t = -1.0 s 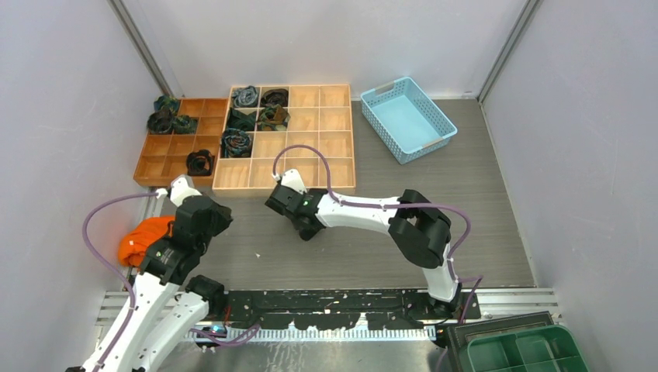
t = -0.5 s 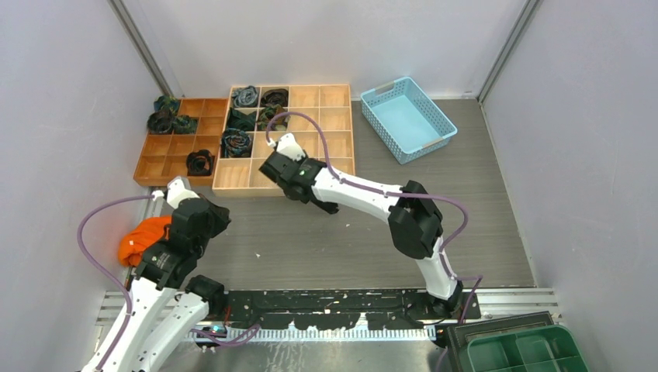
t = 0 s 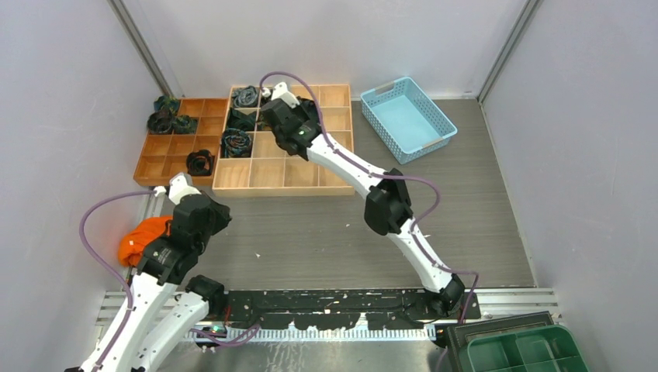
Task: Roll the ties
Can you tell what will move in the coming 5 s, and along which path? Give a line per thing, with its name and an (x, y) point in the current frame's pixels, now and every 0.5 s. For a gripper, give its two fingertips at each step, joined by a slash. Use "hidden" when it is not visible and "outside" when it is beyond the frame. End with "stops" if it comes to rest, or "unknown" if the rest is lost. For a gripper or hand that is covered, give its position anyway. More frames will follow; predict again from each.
light wooden compartment tray: (287, 139) (286, 142) (287, 153) (288, 161) (288, 161) (288, 161) (288, 161) (288, 161) (288, 161) (288, 162) (290, 170)
black rolled tie: (305, 110) (300, 144) (299, 160) (295, 170) (297, 182) (302, 195) (303, 199) (298, 200) (296, 202) stops
robot's right gripper: (309, 119)/(314, 116) (302, 151)/(306, 148) (300, 167)/(305, 163) (295, 176)/(300, 173) (286, 200)/(291, 196) (289, 205)/(295, 202) (295, 206)/(301, 204) (297, 209)/(303, 206) (296, 209)/(301, 206) (294, 210)/(308, 201) (289, 218)/(307, 204)

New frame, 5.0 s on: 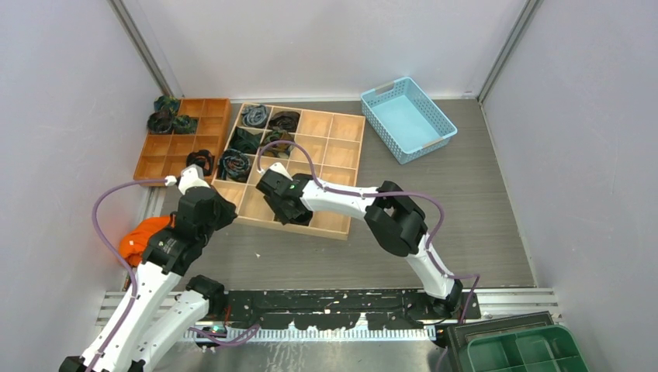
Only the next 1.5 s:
robot's right gripper: (289, 217)/(307, 204) (286, 207)/(309, 189) (336, 168)/(370, 161) (356, 168)/(390, 165)

